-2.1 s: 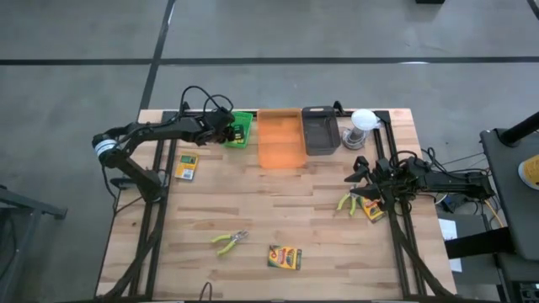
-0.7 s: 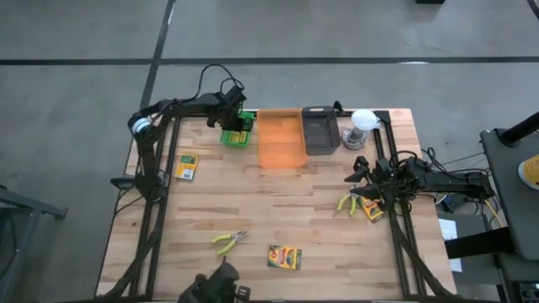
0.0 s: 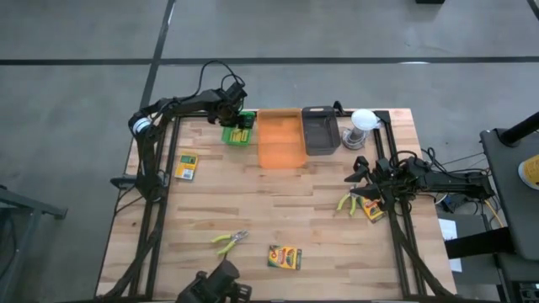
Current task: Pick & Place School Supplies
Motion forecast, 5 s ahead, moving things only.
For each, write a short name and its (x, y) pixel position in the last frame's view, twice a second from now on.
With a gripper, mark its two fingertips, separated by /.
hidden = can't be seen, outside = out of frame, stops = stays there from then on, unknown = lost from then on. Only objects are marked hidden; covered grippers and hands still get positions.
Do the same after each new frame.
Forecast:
robot's left gripper: (235, 125)/(243, 126) (236, 110)/(244, 112) (232, 119)/(241, 124) (236, 148)/(243, 157) (248, 158)/(253, 169) (248, 173)/(253, 183) (234, 205)/(238, 213) (230, 202)/(234, 211) stops

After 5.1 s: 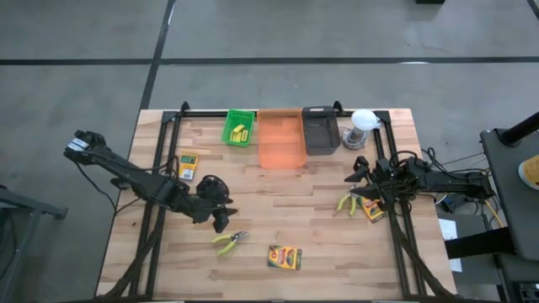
robot's left gripper: (232, 201)/(236, 209) (232, 201)/(236, 209) (232, 201)/(236, 209) (232, 201)/(236, 209) (232, 200)/(236, 209) (232, 200)/(236, 209) (231, 201)/(235, 210) (216, 204)/(221, 213) (214, 221)/(218, 229) (217, 229)/(219, 237) (221, 233)/(223, 242)

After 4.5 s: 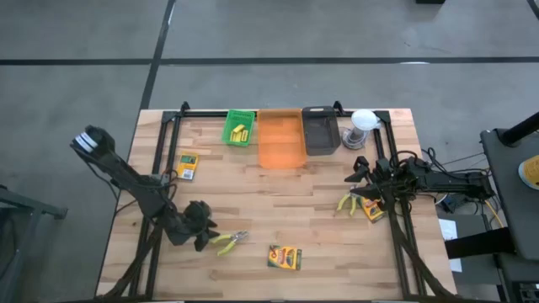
yellow-green handled pliers: (230, 242) (230, 242) (230, 242) (229, 238) (226, 232) (226, 210) (236, 178) (253, 151) (268, 138) (274, 140) (274, 143)
robot's left gripper: (217, 229)/(219, 237) (221, 233)/(223, 242) (223, 235)/(225, 243) (223, 238)/(224, 240) (221, 233)/(222, 235) (217, 211)/(219, 213) (224, 182)/(225, 183) (242, 151)/(244, 152) (262, 136)/(265, 136) (267, 141)/(269, 142) (268, 145)/(270, 146)

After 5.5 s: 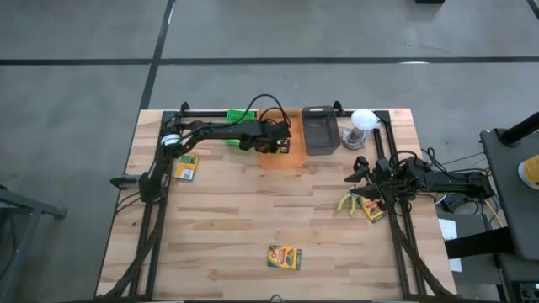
robot's left gripper: (268, 146)/(270, 146) (266, 149)/(270, 149) (268, 141)/(274, 142) (268, 121)/(274, 124) (270, 132)/(275, 137) (272, 148)/(277, 155) (238, 170)/(243, 175) (235, 191)/(236, 198) (205, 179)/(203, 187) stops

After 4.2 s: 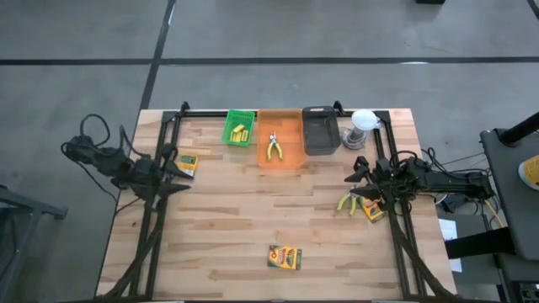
robot's right gripper: (351, 190)/(345, 181) (351, 190)/(345, 181) (351, 190)/(345, 181) (350, 188)/(345, 178) (343, 173)/(342, 165) (339, 161)/(344, 158) (344, 164)/(353, 164) (355, 173)/(365, 177) (349, 185)/(359, 190) stops

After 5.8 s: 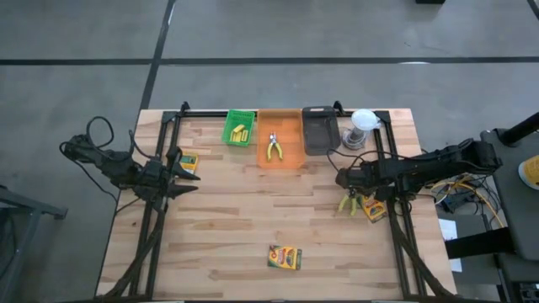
yellow-green handled pliers: (349, 200) (346, 198) (338, 180) (322, 157) (301, 144) (289, 140) (288, 146) stops
robot's right gripper: (349, 188)/(354, 190) (346, 185)/(350, 186) (338, 169)/(342, 171) (324, 138)/(328, 139) (300, 124)/(303, 125) (285, 124)/(289, 124) (283, 132)/(287, 133) (283, 131)/(289, 131) (280, 123)/(287, 123) (286, 115)/(293, 110) (322, 144)/(329, 142)

